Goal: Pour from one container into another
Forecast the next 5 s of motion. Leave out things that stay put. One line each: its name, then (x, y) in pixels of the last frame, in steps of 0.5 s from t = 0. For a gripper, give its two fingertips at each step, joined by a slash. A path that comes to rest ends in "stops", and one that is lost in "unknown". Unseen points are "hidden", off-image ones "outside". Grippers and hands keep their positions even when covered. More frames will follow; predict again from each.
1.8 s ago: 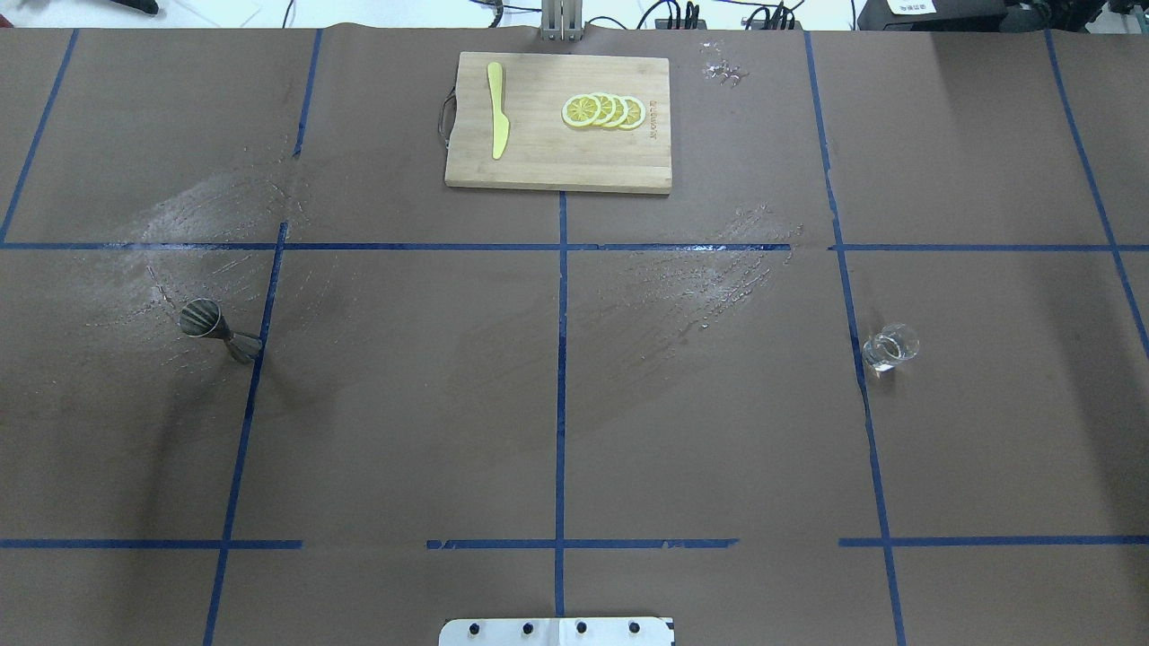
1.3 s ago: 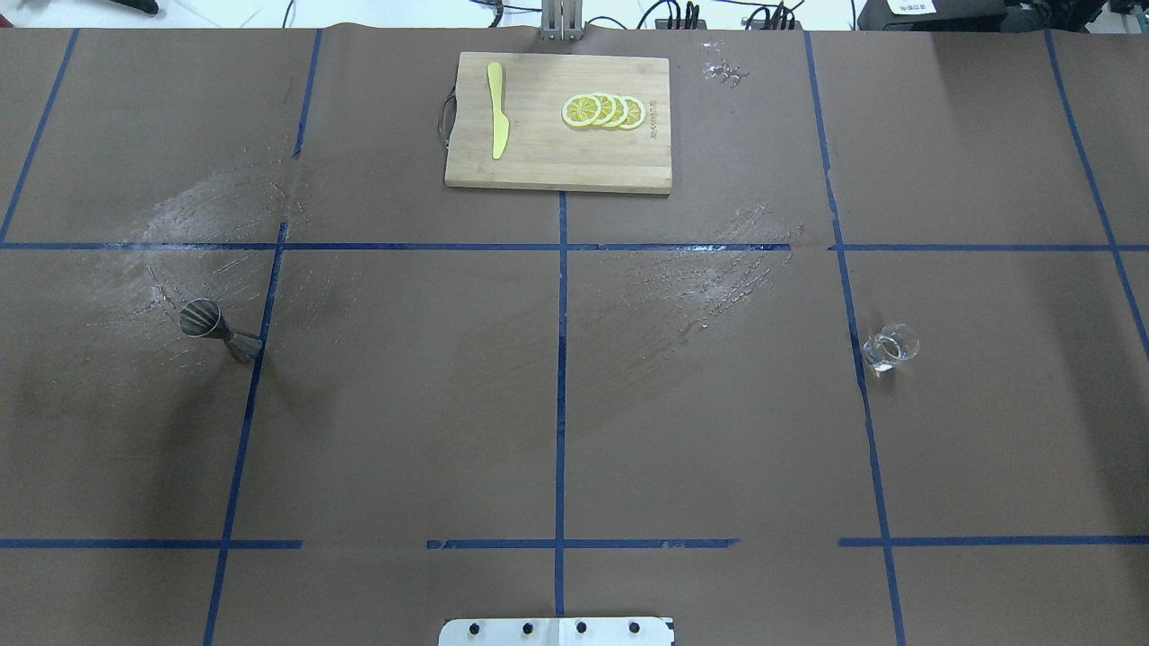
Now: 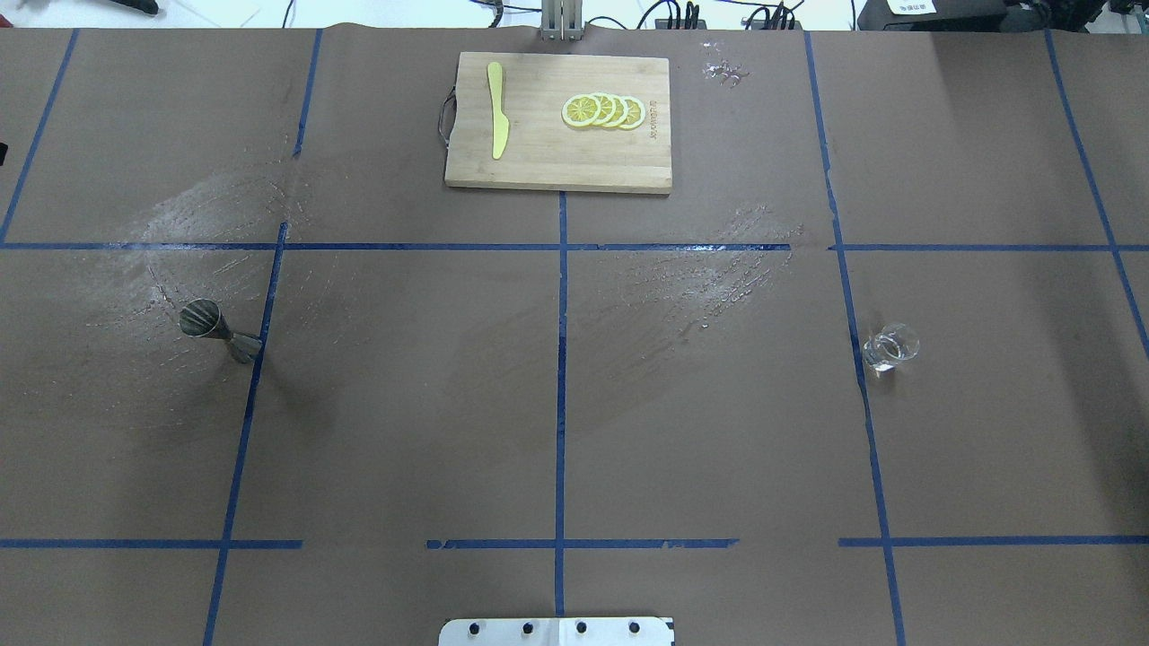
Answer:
steel jigger: (217, 330) (217, 330) (217, 330) (217, 330) (217, 330) (217, 330) (217, 330) (217, 330) (217, 330) (213, 319) (218, 284)
robot's left gripper: outside/(9, 163) (71, 272)/(151, 275) (105, 370)/(180, 360) (135, 400)/(209, 386) (165, 366)/(237, 354) (181, 351)/(250, 341) (190, 344)/(251, 335) (199, 335)/(258, 326) (203, 321)/(258, 313) (214, 313)/(246, 308) (223, 288)/(239, 285)
robot's right gripper: outside outside outside outside outside (1090, 325)/outside (1061, 354)/(1147, 372) (1032, 372)/(1118, 389) (1024, 380)/(1110, 397) stops

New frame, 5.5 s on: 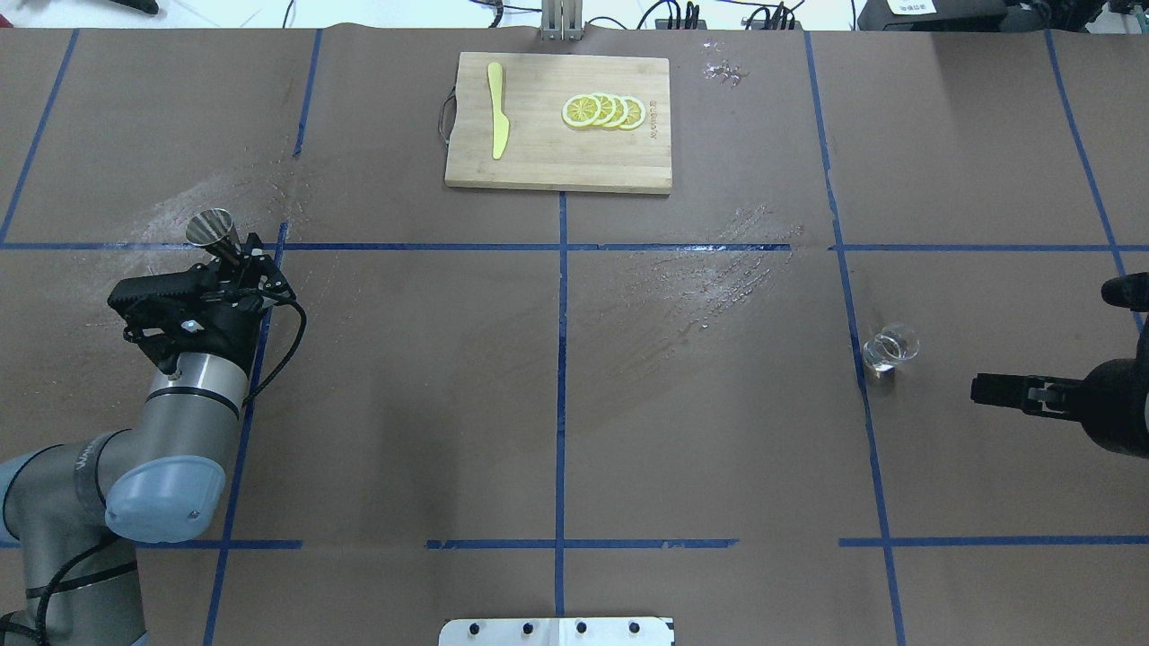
steel jigger: (226, 246) (257, 250) (291, 259) (311, 266) (315, 269) (316, 271) (319, 270) (322, 270) (327, 267) (355, 266) (416, 277)
small clear glass cup: (890, 348) (890, 348) (890, 348) (890, 348) (890, 348) (890, 348) (889, 348) (888, 348) (883, 345) (871, 332) (855, 307)
robot's left gripper: (240, 241)/(256, 239) (291, 246)/(306, 247) (321, 260)/(335, 263) (327, 260)/(342, 265) (327, 261)/(342, 267) (328, 264)/(343, 270) (331, 263)/(346, 269) (334, 263)/(348, 269) (340, 260)/(355, 266) (368, 259)/(383, 265) (458, 283)/(471, 291)
robot's right gripper: (978, 388)/(1064, 400) (947, 370)/(1031, 377) (926, 338)/(1002, 343) (881, 334)/(952, 335) (853, 336)/(921, 336) (852, 338)/(919, 338) (854, 339)/(915, 339) (857, 340)/(908, 339) (859, 336)/(895, 335) (838, 319)/(875, 315) (813, 292)/(853, 282)

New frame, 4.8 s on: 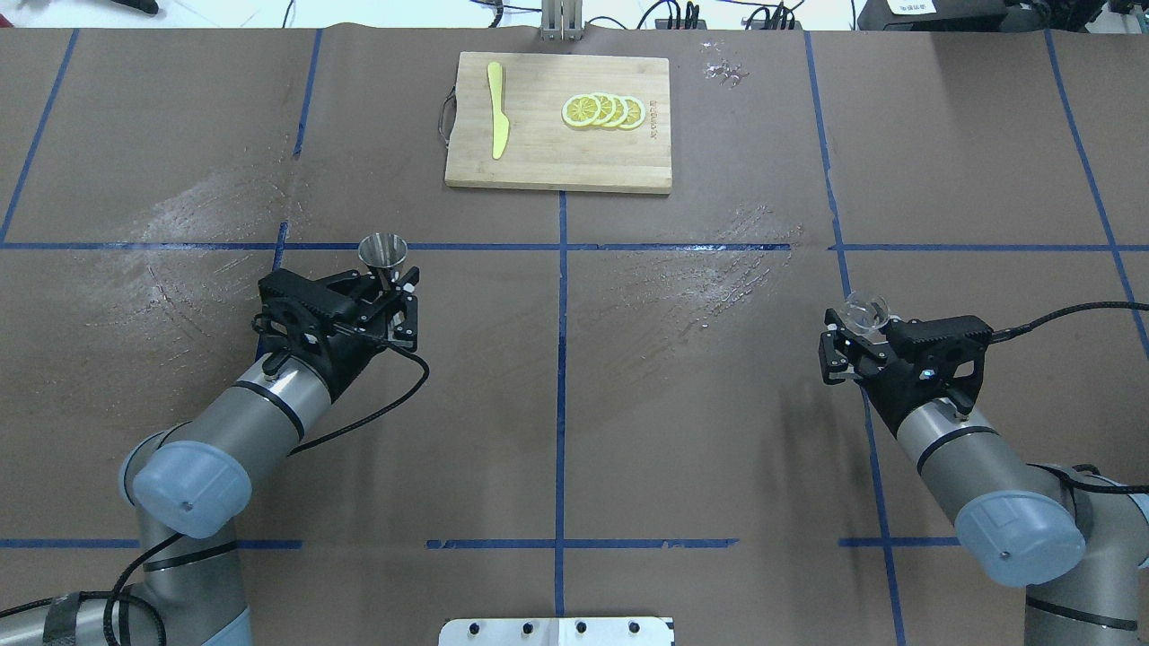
steel jigger: (390, 269) (444, 285) (499, 303) (541, 307) (572, 308) (588, 322) (595, 328) (596, 328) (596, 328) hidden hidden
small clear glass cup: (864, 318) (846, 295) (750, 272) (670, 255) (655, 247) (658, 239) (658, 239) (653, 246) (648, 252) stops
robot's left gripper: (419, 269)/(433, 276) (488, 294)/(500, 303) (528, 305)/(539, 315) (556, 304)/(566, 315) (585, 308)/(595, 319) (602, 323)/(613, 334) (611, 326)/(622, 337) stops
robot's right gripper: (826, 308)/(864, 301) (782, 284)/(822, 270) (687, 272)/(726, 252) (646, 262)/(685, 237) (646, 253)/(683, 225) (656, 238)/(691, 207) (655, 242)/(687, 209) (643, 264)/(674, 230) (641, 263)/(669, 226) (633, 263)/(658, 226) (640, 252)/(659, 213)

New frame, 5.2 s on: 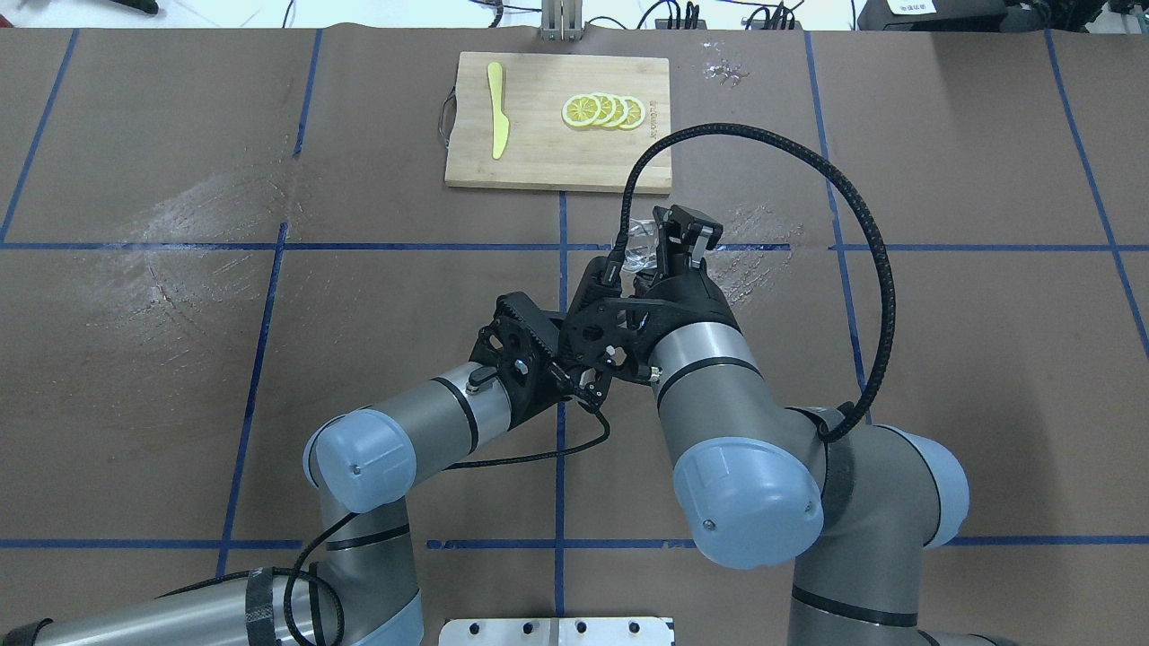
steel jigger: hidden (596, 328) (596, 328) (596, 326) (596, 325) hidden (573, 288) (523, 254) (418, 213) (287, 199) (182, 206)
small clear glass cup: (639, 249) (635, 250) (630, 257) (629, 258) (631, 257) (645, 248) (676, 229) (734, 216) (815, 240) (866, 245) (910, 256)
robot's left gripper: (611, 325)/(622, 336) (611, 324)/(622, 335) (611, 323)/(622, 335) (611, 323)/(622, 335) (612, 321)/(623, 332) (610, 312)/(621, 323) (598, 291)/(609, 301) (540, 250)/(552, 259) (438, 209)/(450, 216) (302, 196)/(316, 203) (194, 196)/(210, 198)
robot's right gripper: (641, 251)/(659, 212) (641, 252)/(657, 212) (641, 257)/(653, 217) (642, 257)/(652, 218) (633, 256)/(652, 218) (634, 250)/(666, 217) (648, 230)/(693, 207) (709, 216)/(758, 204) (787, 227)/(831, 232) (841, 223)/(884, 230) (884, 245)/(926, 250)

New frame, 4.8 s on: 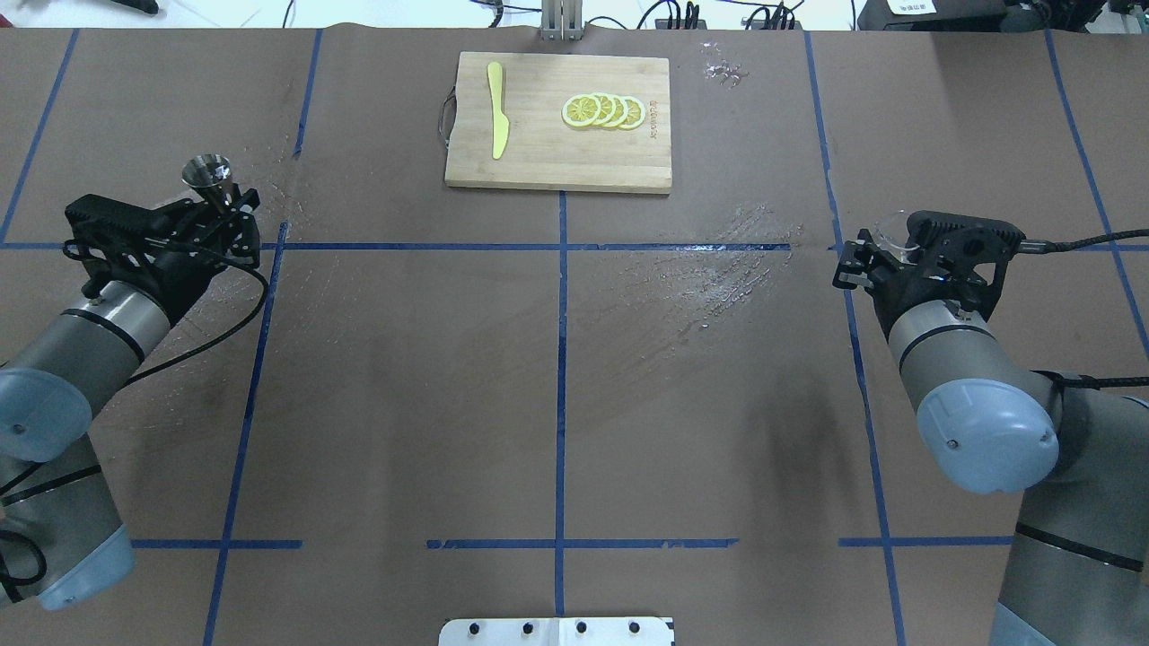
steel jigger: (221, 192) (158, 227) (181, 300) (182, 306) (183, 311) (192, 316) (203, 319) (207, 323) stops
small clear glass cup: (892, 248) (924, 262) (932, 262) (928, 267) (924, 272) (918, 274) (914, 275) (914, 275) (914, 275) (911, 277) (901, 298)
robot's left gripper: (239, 190)/(254, 194) (177, 223)/(192, 223) (197, 289)/(211, 287) (194, 299)/(209, 297) (197, 301)/(212, 300) (206, 303)/(221, 301) (213, 303)/(233, 302) (210, 304)/(238, 302) (194, 318)/(263, 314) (203, 338)/(271, 338) (189, 357)/(257, 361)
robot's right gripper: (865, 236)/(908, 242) (894, 248)/(934, 251) (902, 248)/(941, 251) (897, 255)/(936, 257) (890, 262)/(929, 264) (887, 264)/(926, 266) (884, 264)/(923, 266) (884, 264)/(923, 266) (884, 264)/(923, 266) (883, 267)/(922, 269) (874, 281)/(912, 284)

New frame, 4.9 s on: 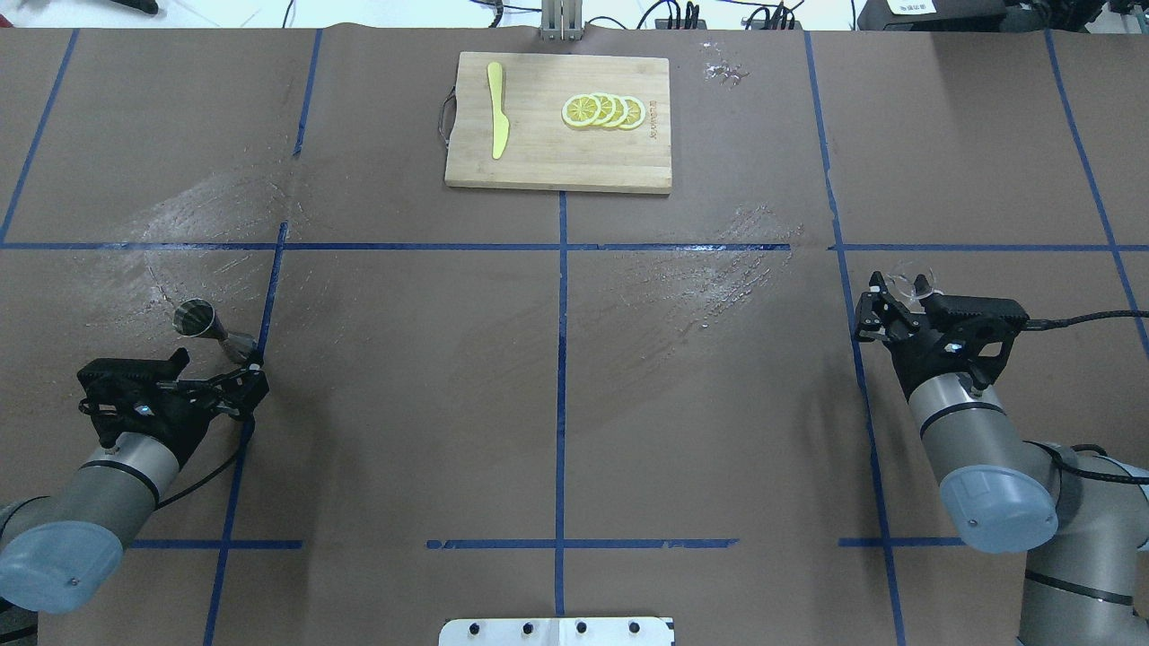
small clear glass cup: (903, 293) (895, 318) (891, 337) (889, 349) (891, 354) stops
robot's left gripper: (191, 353)/(259, 356) (176, 379)/(244, 387) (172, 407)/(243, 421) (172, 415)/(246, 429) (176, 419)/(250, 434) (177, 420)/(250, 434) (179, 420)/(252, 434) (181, 419)/(254, 434) (183, 420)/(256, 434) (190, 422)/(263, 437) (172, 400)/(246, 419)
robot's right gripper: (876, 277)/(914, 279) (867, 301)/(904, 304) (860, 324)/(897, 327) (861, 335)/(897, 338) (859, 337)/(895, 339) (850, 338)/(905, 343) (845, 340)/(911, 345) (845, 340)/(911, 345) (846, 340)/(912, 345) (858, 359)/(926, 361) (873, 406)/(943, 403)

